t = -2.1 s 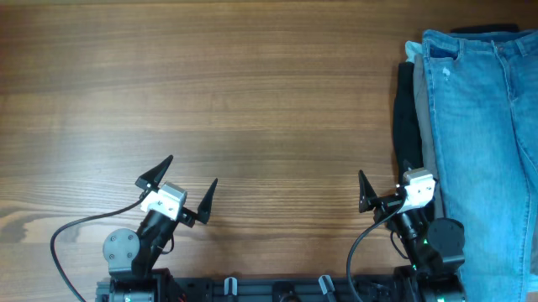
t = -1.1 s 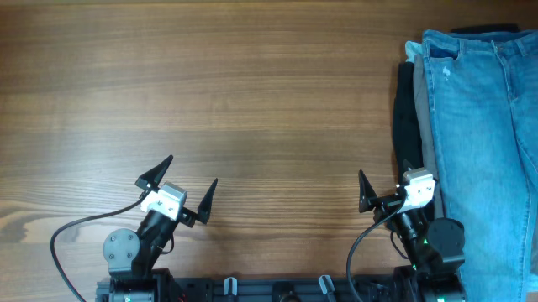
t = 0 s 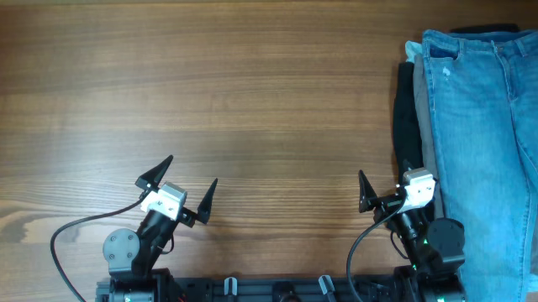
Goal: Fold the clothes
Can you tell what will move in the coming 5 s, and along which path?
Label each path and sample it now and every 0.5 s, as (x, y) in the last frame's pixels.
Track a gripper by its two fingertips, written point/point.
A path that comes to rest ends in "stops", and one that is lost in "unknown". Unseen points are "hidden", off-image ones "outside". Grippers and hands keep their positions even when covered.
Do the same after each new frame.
robot's left gripper: (174, 157)/(215, 179) (156, 145)/(204, 167) (156, 70)/(195, 67) (155, 57)/(194, 55) (155, 56)/(193, 50) (155, 56)/(193, 50) (151, 56)/(189, 49) stops
robot's right gripper: (361, 172)/(403, 161) (370, 159)/(416, 141) (351, 86)/(395, 82) (432, 64)/(450, 74) (435, 80)/(436, 80) (465, 61)/(472, 65) (421, 85)/(437, 93) (424, 82)/(434, 86) (436, 87)/(444, 90) (452, 81)/(455, 82) (443, 69)/(458, 75)

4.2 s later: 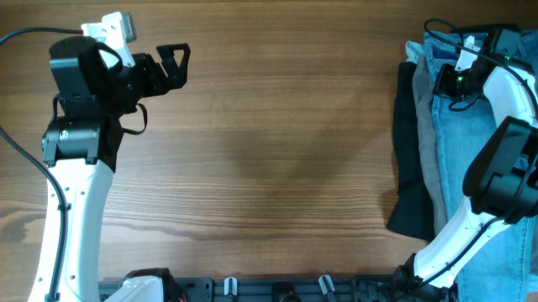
robot's left gripper: (149, 56)/(187, 49) (149, 56)/(187, 49) (149, 56)/(187, 49) (147, 49)/(186, 42) (147, 50)/(186, 42) (147, 50)/(186, 42) (147, 50)/(186, 41) (147, 50)/(185, 41) (145, 42)/(184, 34) stops
robot's right gripper: (437, 88)/(438, 88) (456, 79)/(456, 79) (423, 77)/(438, 83) (454, 76)/(470, 85) (421, 82)/(438, 89) (422, 78)/(437, 83) (414, 19)/(439, 28) (428, 50)/(431, 52) (457, 45)/(457, 45) (438, 57)/(439, 58) (422, 63)/(434, 67)

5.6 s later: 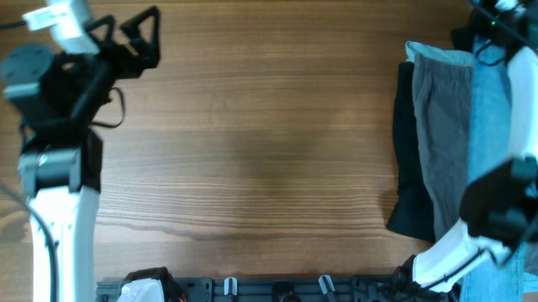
blue denim jeans: (511, 164) (479, 147) (282, 174) (251, 171) (220, 168) (189, 178) (189, 178) (187, 166) (187, 164) (186, 163) (186, 159)
robot's left gripper: (114, 18)/(156, 12) (106, 115)/(147, 94) (36, 117)/(89, 88) (173, 86)/(179, 86) (130, 103)/(130, 103) (53, 104)/(56, 102) (157, 117)/(158, 117) (172, 57)/(172, 57) (158, 67)/(158, 67) (177, 103)/(177, 103) (174, 58)/(175, 58)
robot's right gripper: (483, 8)/(484, 9) outside (196, 64)/(235, 47) (347, 18)/(391, 25) (344, 44)/(387, 50) (337, 101)/(341, 102) (325, 114)/(325, 115) (319, 57)/(320, 58) (350, 60)/(350, 60) (298, 91)/(298, 91) (302, 62)/(313, 66)

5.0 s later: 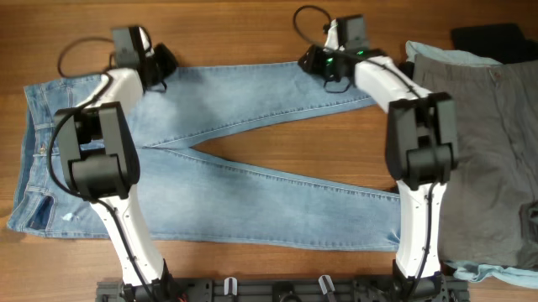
blue denim jeans: (186, 159) (186, 159) (186, 159) (189, 155) (210, 143) (224, 134) (203, 134) (161, 136) stops
robot's left gripper: (174, 58)/(175, 58) (152, 48)/(169, 38) (148, 42)/(170, 29) (146, 35)/(169, 21) (138, 49)/(160, 34) (93, 66)/(93, 65) (65, 96)/(65, 96) (12, 103)/(18, 94) outside outside outside
robot's right gripper: (302, 62)/(313, 66) (387, 61)/(403, 69) (376, 69)/(392, 73) (377, 28)/(377, 28) outside/(409, 16) (325, 34)/(359, 53) (321, 53)/(357, 68) (329, 115)/(353, 123) (299, 122)/(338, 126) (308, 204)/(347, 217) (313, 194)/(335, 210)

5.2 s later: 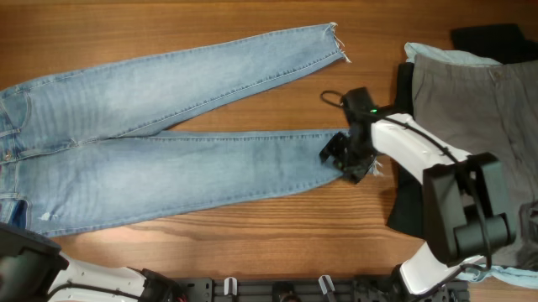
robot's right gripper: (323, 164)/(341, 179) (359, 174)/(370, 185) (349, 158)/(363, 172) (336, 130)/(350, 140) (342, 153)/(355, 165) (346, 179)/(354, 187) (346, 162)/(356, 171) (329, 156)/(335, 160) (341, 154)/(341, 155) (360, 120)/(361, 121) (361, 142)/(361, 143)

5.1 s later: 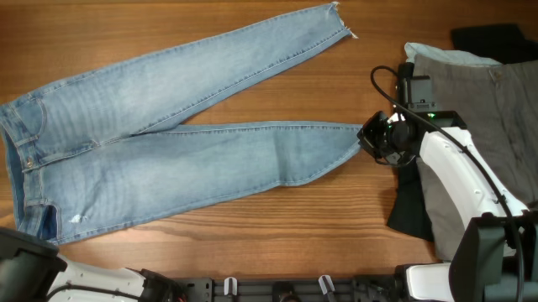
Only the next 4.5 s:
blue denim jeans: (171, 127) (171, 126) (171, 126) (171, 126) (171, 126) (164, 124) (161, 118) (162, 106) (159, 102) (158, 102)
robot's left gripper: outside (7, 251)/(12, 219) (26, 252)/(30, 234) (16, 260)/(20, 236) (21, 252)/(23, 225) (30, 239)/(30, 238) outside outside outside outside
robot's right gripper: (361, 142)/(361, 143) (359, 131)/(359, 131) (359, 130)/(359, 130) (359, 130)/(359, 130) (359, 129)/(359, 130) (359, 134)/(360, 134) (381, 71)/(381, 71) (353, 25)/(353, 25) (333, 14)/(334, 15) (324, 17)/(324, 17)

